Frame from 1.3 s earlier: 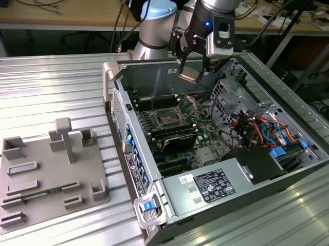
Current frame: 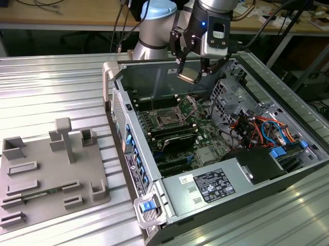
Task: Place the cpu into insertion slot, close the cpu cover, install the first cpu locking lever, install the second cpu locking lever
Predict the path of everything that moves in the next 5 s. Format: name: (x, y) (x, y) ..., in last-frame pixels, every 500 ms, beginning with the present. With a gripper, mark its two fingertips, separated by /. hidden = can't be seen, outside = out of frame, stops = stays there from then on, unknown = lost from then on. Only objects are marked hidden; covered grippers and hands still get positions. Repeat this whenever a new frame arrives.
gripper: (197, 79)/(181, 71) (197, 80)/(181, 72) (196, 80)/(181, 72) (196, 80)/(181, 72) (195, 81)/(181, 72) (195, 81)/(180, 72) (194, 82)/(180, 72) (194, 82)/(180, 72) stops

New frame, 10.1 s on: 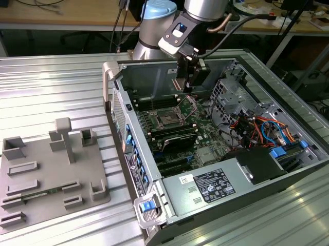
square silver CPU chip: (180, 84) (179, 87) (179, 88) (179, 89) (179, 89) (178, 91) (177, 94) (176, 96) (175, 97) (174, 98) (173, 100)
gripper: (187, 91)/(181, 78) (186, 93)/(180, 81) (186, 94)/(179, 81) (186, 94)/(179, 81) (185, 94)/(179, 82) (185, 97)/(179, 84) (184, 99)/(178, 87) (183, 102)/(177, 90) (181, 104)/(176, 92) (180, 106)/(175, 94) (179, 106)/(174, 94)

